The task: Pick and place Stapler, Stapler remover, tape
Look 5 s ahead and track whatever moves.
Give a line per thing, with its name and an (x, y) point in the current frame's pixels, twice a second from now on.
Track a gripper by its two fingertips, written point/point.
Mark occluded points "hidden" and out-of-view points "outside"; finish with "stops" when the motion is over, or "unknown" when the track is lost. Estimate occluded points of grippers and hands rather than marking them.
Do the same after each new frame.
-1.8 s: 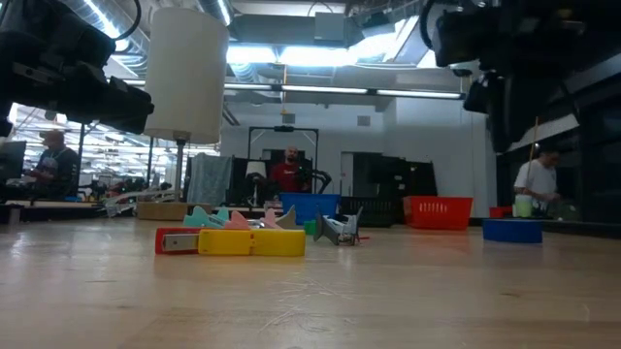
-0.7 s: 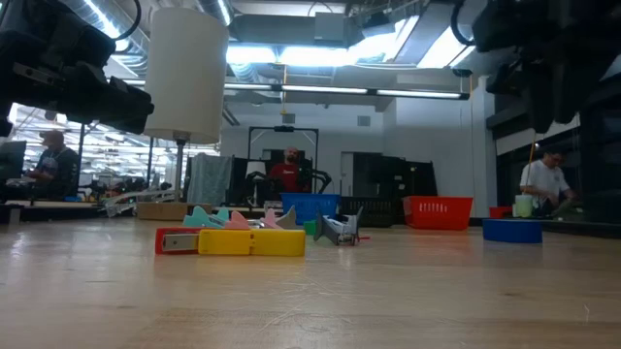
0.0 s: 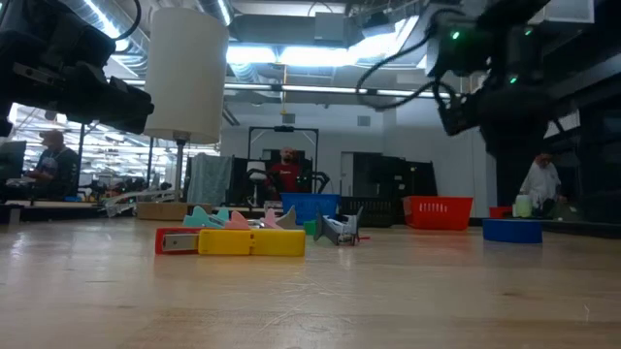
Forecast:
blue tape roll: (512, 231) (512, 231) (510, 226) (493, 214) (467, 198) (440, 182) (430, 183) (429, 195) (429, 202) stops
right gripper: (508, 180)/(516, 182) (503, 225)/(506, 229) (504, 228)/(508, 231) (489, 221)/(493, 224) (462, 209)/(466, 212) (436, 197)/(439, 199) (424, 195)/(429, 197) (424, 199)/(428, 201) (423, 197)/(428, 198) (410, 175)/(415, 175) (381, 139)/(385, 139)

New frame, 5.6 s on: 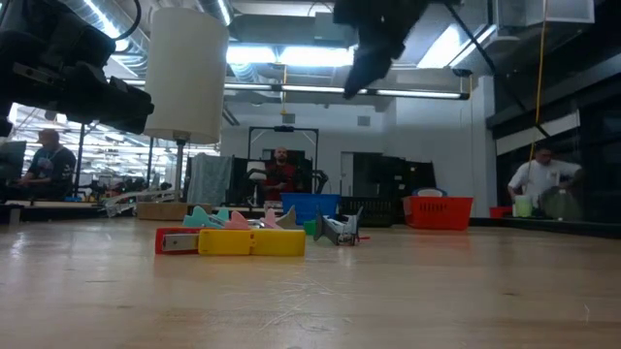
gray staple remover: (338, 229) (338, 229) (338, 229) (338, 229) (338, 229) (340, 229) (347, 228) (347, 225) (352, 222) (356, 220) (351, 222)
right gripper: (345, 97)/(349, 95) (328, 73)/(333, 73) (333, 79)/(343, 81) (342, 134)/(375, 140) (330, 176)/(370, 187) (341, 205)/(378, 217) (359, 222)/(369, 228) (358, 221)/(368, 227) (351, 223)/(365, 228) (342, 225)/(363, 228) (343, 219)/(365, 223)

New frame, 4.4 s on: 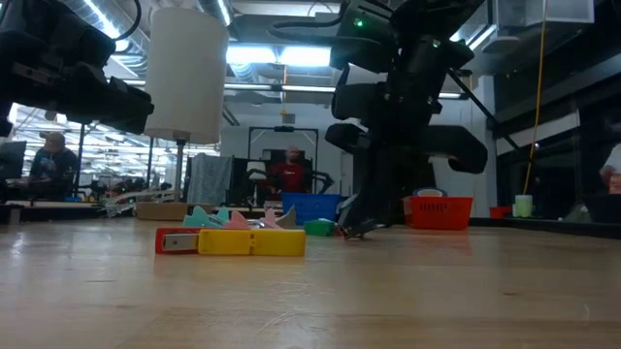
gray staple remover: (357, 219) (352, 222) (346, 222) (346, 222) (347, 221) (345, 222) (341, 223) (337, 224) (332, 225) (328, 226) (310, 185)
right gripper: (343, 225)/(363, 229) (340, 222)/(365, 225) (353, 210)/(367, 214) (347, 215)/(371, 219) (347, 216)/(377, 221) (341, 203)/(365, 210) (326, 180)/(343, 188) (319, 179)/(331, 188) (318, 194)/(326, 202) (316, 208)/(321, 216) (304, 171)/(308, 176)

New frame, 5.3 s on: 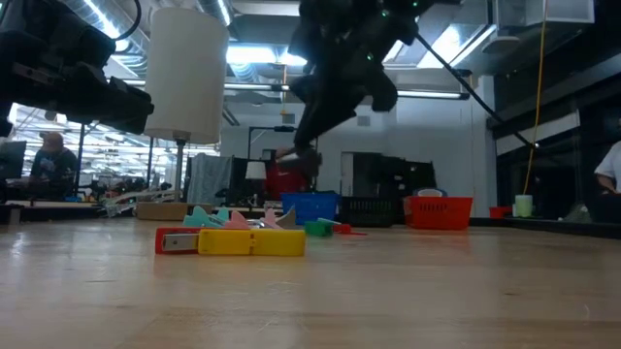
gray staple remover: (300, 161) (326, 165) (352, 170) (364, 187) hidden hidden hidden hidden hidden hidden hidden
right gripper: (296, 149)/(301, 152) (323, 157)/(328, 159) (349, 164)/(354, 166) (363, 183)/(368, 185) (362, 192)/(373, 195) (360, 192)/(374, 196) (354, 175)/(364, 178) (323, 155)/(327, 157) (295, 143)/(299, 145) (274, 125)/(282, 130) (273, 108)/(281, 115)

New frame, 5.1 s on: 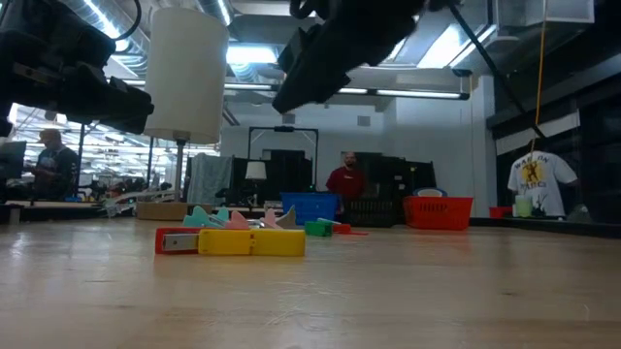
pink staple remover: (253, 225) (253, 225) (253, 225) (259, 223) (266, 221) (272, 213) (276, 180) (285, 140) (306, 133) (333, 152) (359, 170)
right gripper: (273, 105)/(280, 111) (271, 155)/(278, 160) (255, 199)/(265, 199) (254, 205)/(265, 206) (253, 211)/(266, 213) (254, 208)/(267, 213) (262, 174)/(274, 180) (275, 134)/(284, 140) (299, 128)/(306, 133) (327, 147)/(335, 152) (356, 166)/(363, 170)

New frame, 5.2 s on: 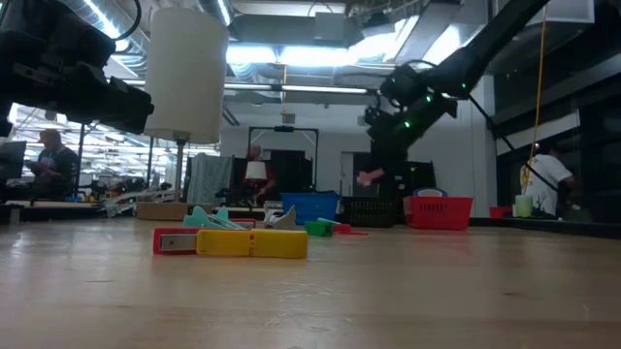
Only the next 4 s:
right gripper: (368, 174)/(375, 177) (360, 177)/(371, 181) (353, 181)/(367, 185) (334, 167)/(345, 172) (313, 150)/(318, 153) (289, 169)/(299, 174) (291, 188)/(303, 193) (288, 213)/(298, 224) (290, 215)/(297, 223)

